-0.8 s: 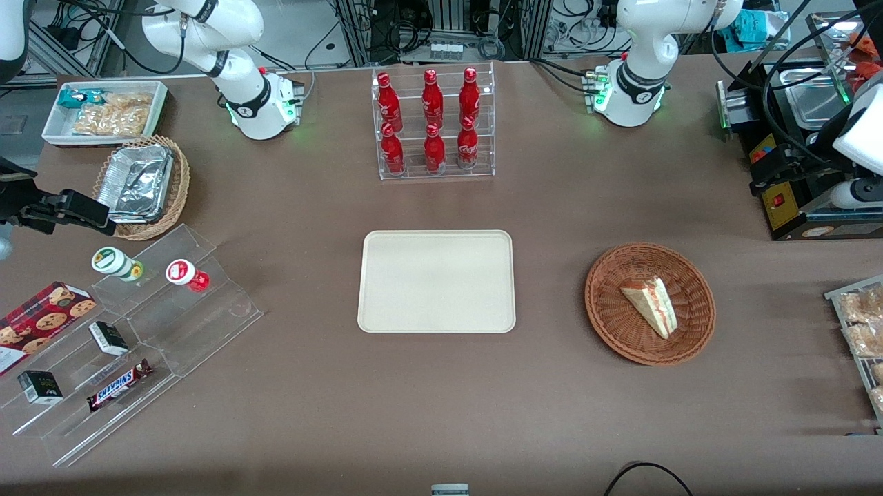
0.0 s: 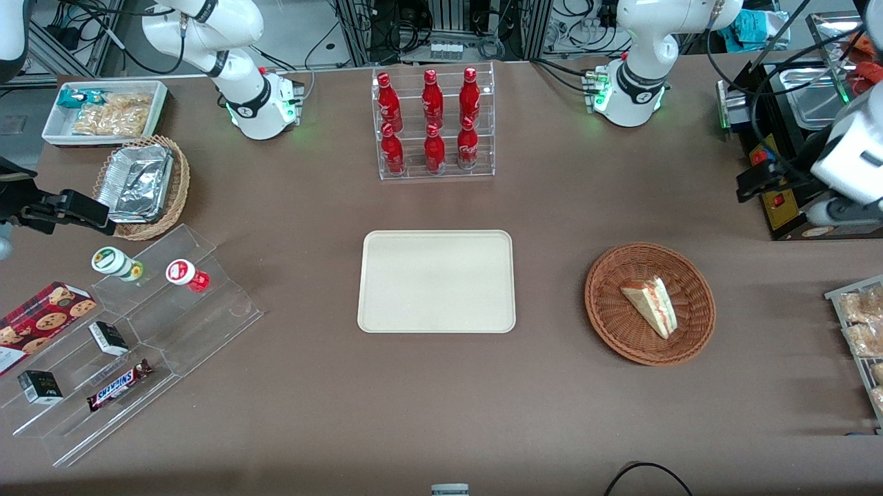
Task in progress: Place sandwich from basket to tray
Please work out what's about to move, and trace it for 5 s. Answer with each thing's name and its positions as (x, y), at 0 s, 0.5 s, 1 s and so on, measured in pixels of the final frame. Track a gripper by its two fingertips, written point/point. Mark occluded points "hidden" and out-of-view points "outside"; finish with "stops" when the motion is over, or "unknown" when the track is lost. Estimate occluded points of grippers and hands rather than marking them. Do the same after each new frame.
triangular sandwich: (653, 304) (653, 304) (653, 304) (653, 304) (653, 304) (645, 303) (582, 298) (525, 289) (470, 279) (435, 273) (435, 273)
gripper: (741, 198)/(799, 193) (693, 259)/(738, 246) (667, 299)/(702, 278) (655, 306)/(685, 282) (640, 304)/(666, 282) (638, 299)/(649, 291) (580, 288)/(591, 284) (474, 265)/(486, 263) (431, 256)/(443, 256) (430, 261)/(443, 261) (424, 269)/(460, 268)

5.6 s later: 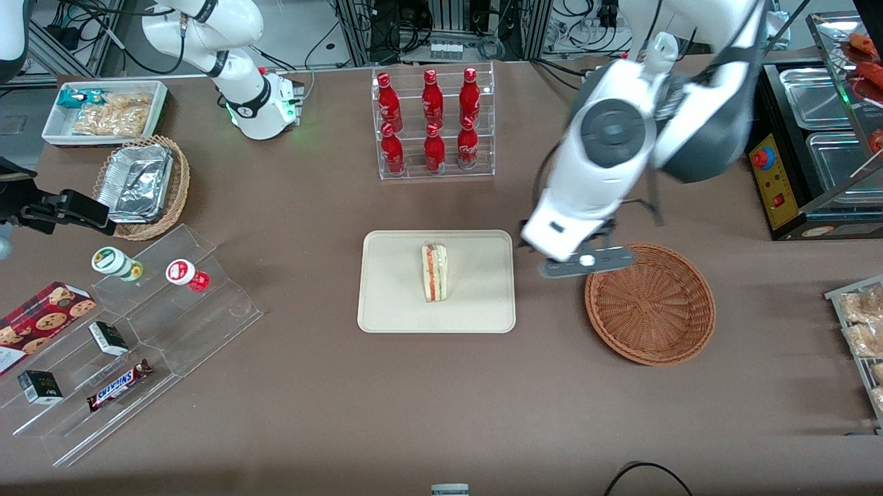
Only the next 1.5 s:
gripper: (535, 248)/(584, 240) (660, 218)/(712, 213) (723, 204)/(777, 199) (727, 203)/(782, 199)

